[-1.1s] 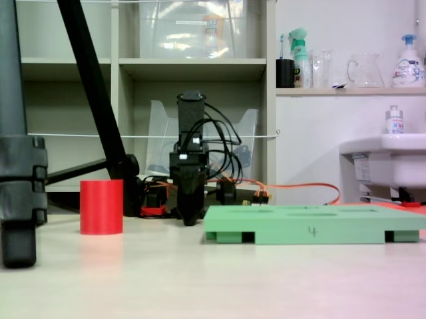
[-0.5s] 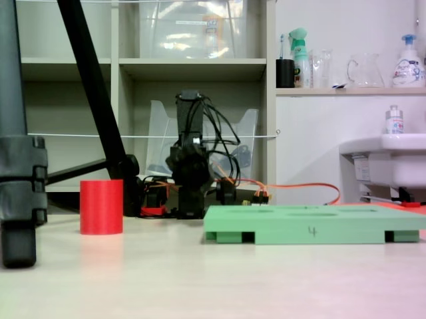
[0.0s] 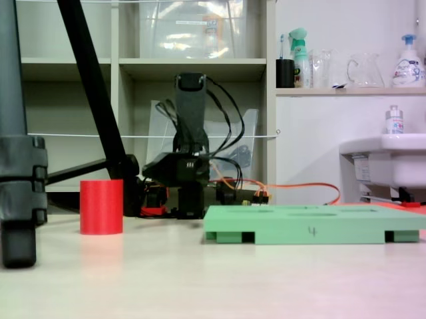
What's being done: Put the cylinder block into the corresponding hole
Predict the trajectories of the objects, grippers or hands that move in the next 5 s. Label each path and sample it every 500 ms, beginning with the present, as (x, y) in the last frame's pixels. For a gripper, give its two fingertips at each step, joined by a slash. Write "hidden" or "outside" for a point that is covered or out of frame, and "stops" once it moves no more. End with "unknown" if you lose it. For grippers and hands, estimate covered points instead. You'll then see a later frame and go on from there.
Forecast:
red cylinder block: (102, 207) (102, 207) (102, 207) (102, 207) (139, 190) (229, 149) (285, 171) (303, 182) (314, 185) (313, 190) (313, 199)
black robot gripper: (144, 172)/(142, 173) (138, 190)/(120, 188) (129, 200)/(101, 197) (115, 202)/(90, 201) (152, 190)/(121, 187) (257, 149)/(207, 147) (315, 169)/(264, 169) (334, 179)/(283, 180) (345, 183)/(294, 184) (344, 189)/(292, 189) (343, 194)/(291, 194)

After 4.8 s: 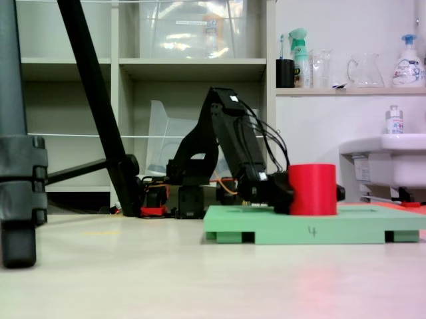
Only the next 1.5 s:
red cylinder block: (313, 195) (312, 206) stops
black robot gripper: (343, 193)/(292, 193) (343, 194)/(290, 195) (295, 159)/(280, 161) (209, 201)/(204, 202)

